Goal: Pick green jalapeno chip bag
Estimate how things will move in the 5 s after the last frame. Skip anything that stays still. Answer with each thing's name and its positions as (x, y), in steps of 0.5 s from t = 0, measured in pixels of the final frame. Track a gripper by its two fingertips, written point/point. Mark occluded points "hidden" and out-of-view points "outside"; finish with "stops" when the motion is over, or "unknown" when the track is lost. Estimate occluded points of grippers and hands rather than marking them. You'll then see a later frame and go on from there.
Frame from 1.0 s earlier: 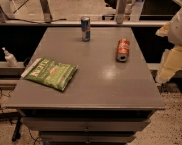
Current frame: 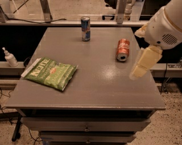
robot gripper: (133, 78)/(136, 34) (117, 77)/(125, 35) (102, 77)/(115, 36) (98, 78)/(110, 38) (83, 84)/(97, 47) (71, 88)/(85, 53) (63, 89)/(77, 56) (58, 91)/(72, 57) (53, 92)/(67, 57) (51, 87)/(61, 62) (53, 81)/(57, 68)

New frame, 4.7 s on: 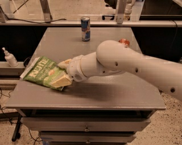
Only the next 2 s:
green jalapeno chip bag: (49, 73) (48, 71) (47, 67) (46, 60) (44, 48)
robot gripper: (51, 84)/(58, 65) (54, 79)/(57, 69) (54, 72)/(56, 67) (53, 61)/(55, 57) (53, 45)/(55, 42)

